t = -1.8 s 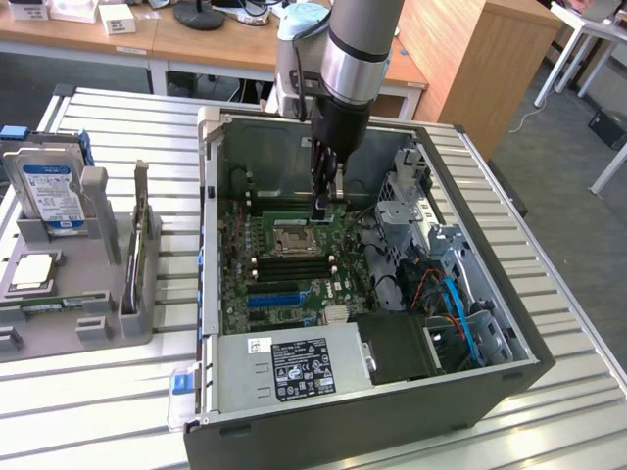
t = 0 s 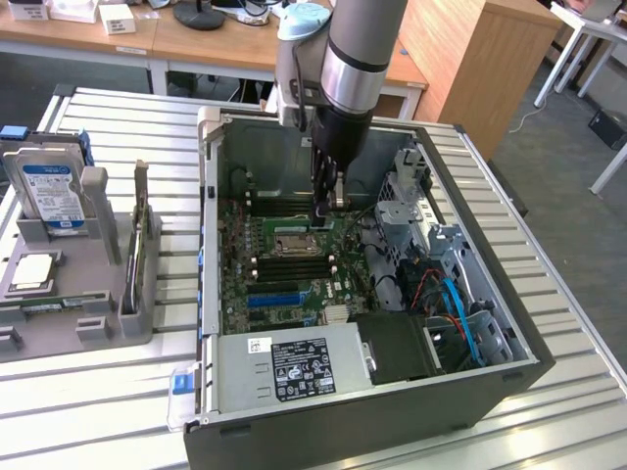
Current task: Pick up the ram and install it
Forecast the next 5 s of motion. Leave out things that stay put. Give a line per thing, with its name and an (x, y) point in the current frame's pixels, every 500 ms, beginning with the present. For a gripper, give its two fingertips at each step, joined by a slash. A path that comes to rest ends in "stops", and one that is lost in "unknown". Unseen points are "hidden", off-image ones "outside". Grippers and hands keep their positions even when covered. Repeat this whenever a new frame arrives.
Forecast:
green RAM stick: (300, 225) (300, 230) (300, 233) (300, 235) (299, 237) (299, 239) (298, 241) (297, 243) (297, 245) stops
black gripper: (317, 226)/(317, 221) (318, 231)/(318, 226) (318, 233)/(318, 228) (318, 235)/(318, 230) (318, 237)/(318, 232) (317, 239)/(317, 234) (317, 241)/(317, 236) (316, 243)/(316, 238) (316, 245)/(316, 241) stops

